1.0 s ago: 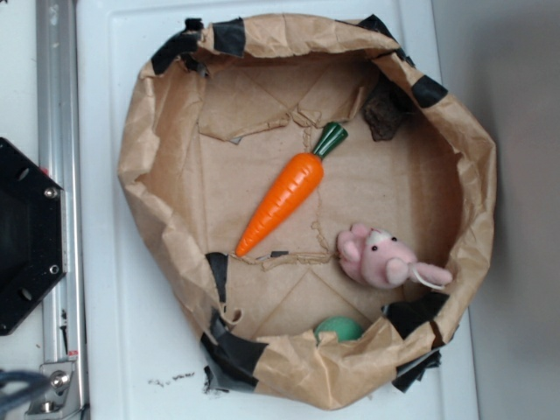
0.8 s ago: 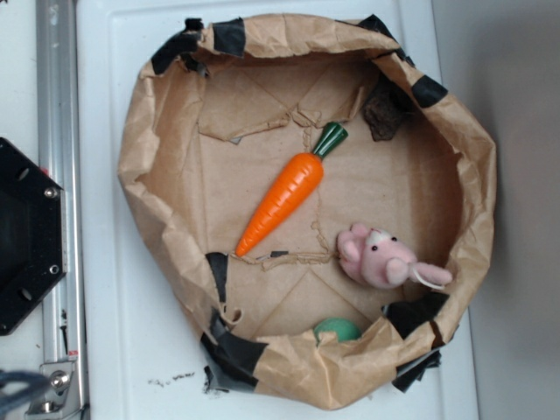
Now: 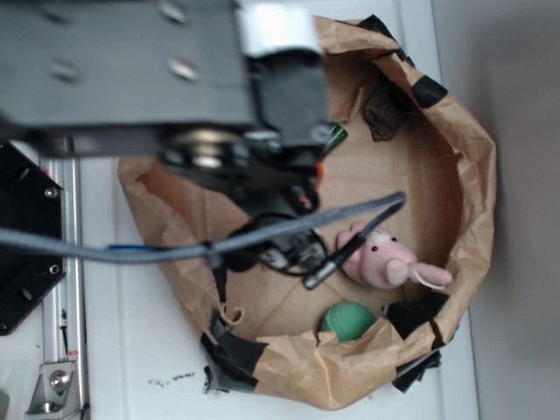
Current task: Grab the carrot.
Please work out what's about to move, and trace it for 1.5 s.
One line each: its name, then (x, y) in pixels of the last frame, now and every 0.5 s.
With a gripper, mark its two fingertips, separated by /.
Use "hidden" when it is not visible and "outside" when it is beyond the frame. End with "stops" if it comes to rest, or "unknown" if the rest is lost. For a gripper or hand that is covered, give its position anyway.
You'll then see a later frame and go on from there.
pink plush bunny: (385, 260) (385, 260) (385, 276) (385, 276)
green ball: (347, 326) (359, 331) stops
robot's right gripper: (207, 156)/(265, 241) (266, 171)/(320, 235) (286, 171)/(330, 229) (296, 182)/(326, 224)

